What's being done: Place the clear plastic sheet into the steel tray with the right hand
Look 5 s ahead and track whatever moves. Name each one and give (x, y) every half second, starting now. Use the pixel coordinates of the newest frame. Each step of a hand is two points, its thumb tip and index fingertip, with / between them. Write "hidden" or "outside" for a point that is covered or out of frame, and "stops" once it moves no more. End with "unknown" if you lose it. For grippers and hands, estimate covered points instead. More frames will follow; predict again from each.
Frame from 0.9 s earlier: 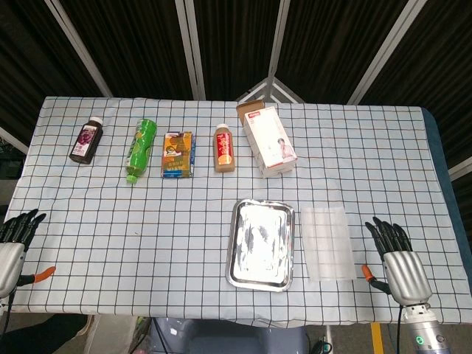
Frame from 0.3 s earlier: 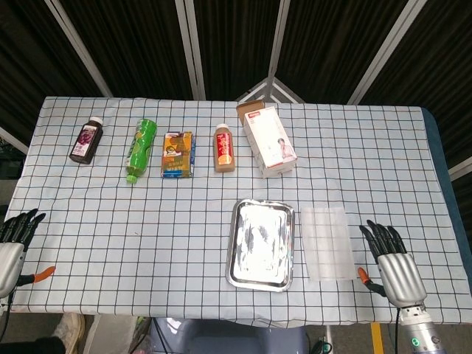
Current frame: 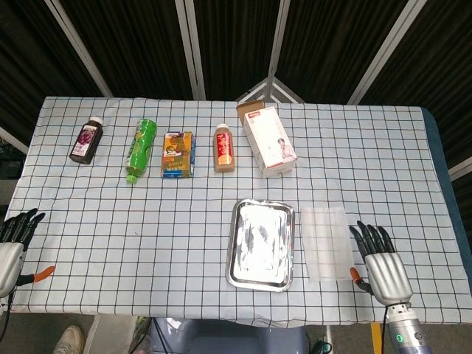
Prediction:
clear plastic sheet: (327, 243) (327, 243) (327, 243) (327, 243) (326, 241) (325, 239) (323, 237) (319, 237) (301, 236) (271, 235) (260, 244)
right robot hand: (352, 268)/(350, 226) (347, 277)/(347, 238) (348, 282)/(347, 243) (348, 281)/(347, 244) (345, 276)/(345, 241) (342, 272)/(339, 250) (337, 267)/(335, 258) (329, 257)/(327, 255) (304, 246)/(302, 244) (273, 242)/(271, 240) (267, 260)/(264, 258)

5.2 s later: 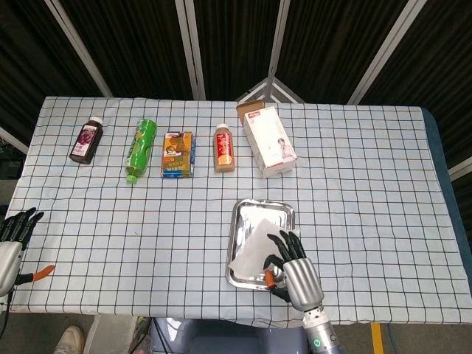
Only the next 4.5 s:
right robot hand: (267, 271)/(265, 269) (267, 277)/(264, 274) (265, 283)/(262, 280) (268, 281)/(265, 279) (269, 278)/(266, 276) (268, 276)/(264, 273) (270, 275)/(264, 268) (276, 277)/(263, 250) (305, 270)/(293, 238) (334, 263)/(324, 226)

